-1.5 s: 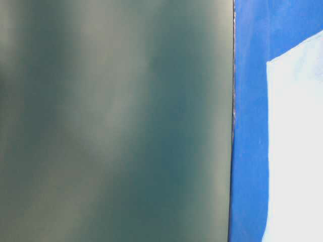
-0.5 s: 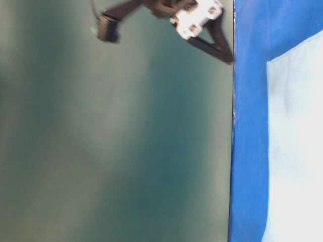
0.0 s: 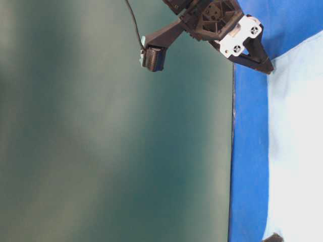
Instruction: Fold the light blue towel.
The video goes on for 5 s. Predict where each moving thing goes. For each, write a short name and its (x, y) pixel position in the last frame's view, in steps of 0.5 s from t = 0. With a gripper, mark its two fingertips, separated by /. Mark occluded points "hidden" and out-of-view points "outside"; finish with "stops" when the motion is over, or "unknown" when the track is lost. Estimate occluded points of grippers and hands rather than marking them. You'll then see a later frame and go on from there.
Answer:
light blue towel: (297, 144) (294, 144) (291, 143) (294, 140) (308, 136) (317, 131) (318, 120) (318, 118) (318, 118) (319, 131) (315, 132)
right gripper: (272, 72)/(269, 72) (264, 69)/(262, 70) (257, 67)/(256, 67) (262, 59)/(260, 59) (294, 37)/(292, 36) (322, 18)/(322, 16) outside (279, 21)/(296, 5) (312, 36)/(299, 35) (322, 39)/(316, 40) (314, 40)/(312, 40)
left gripper: (275, 234)/(280, 236) (266, 235)/(270, 237) (256, 237)/(260, 238) (251, 238)/(254, 239) outside outside outside outside outside outside outside

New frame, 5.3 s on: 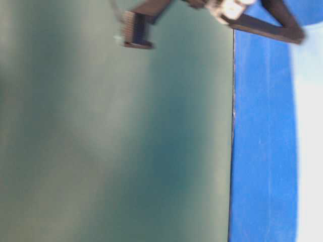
light blue towel: (309, 129) (258, 127) (261, 126) (262, 106) (263, 86) (259, 50) (271, 26) (285, 47) (288, 66) (289, 74) (292, 81)
right gripper: (303, 40)/(300, 40) (207, 25)/(205, 25) (194, 39)/(192, 40) (188, 60)/(186, 60) (181, 80)/(179, 80) (179, 78)/(177, 78) (192, 56)/(190, 57) (214, 81)/(212, 82) (227, 102)/(223, 103) (232, 105)/(226, 104) (218, 75)/(208, 75)
left gripper: outside outside outside outside outside (217, 26)/(222, 28) (239, 0)/(245, 0) (296, 49)/(299, 51) (321, 97)/(322, 114) (321, 127)/(321, 165) (275, 166)/(286, 196)

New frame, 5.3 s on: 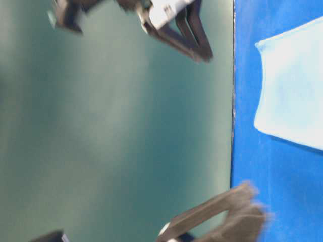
light blue towel: (294, 84) (294, 84) (294, 84) (294, 84) (294, 84) (295, 84) (290, 88) (283, 93) (282, 89) (297, 81) (306, 82)
right gripper: (210, 59)/(198, 59) outside (176, 9)/(173, 10) (219, 32)/(215, 33) (260, 47)/(256, 47) (274, 50)/(271, 50) (264, 53)/(262, 54) (250, 56)/(248, 57) (246, 44)/(243, 45) (276, 21)/(274, 22) outside
left gripper: (250, 188)/(266, 214) (187, 221)/(195, 228) (175, 200)/(181, 204) (206, 150)/(212, 152) (249, 125)/(253, 126) (270, 121)/(274, 123) (259, 126)/(262, 128) (244, 130)/(247, 131) (248, 133)/(252, 135) (290, 148)/(296, 153) (308, 159)/(310, 176)

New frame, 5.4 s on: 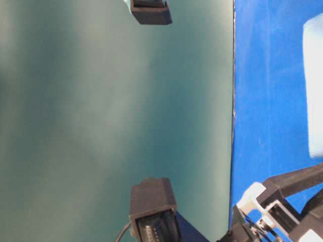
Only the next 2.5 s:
left gripper: (322, 169)/(322, 197) (322, 171)/(322, 209) outside outside outside outside

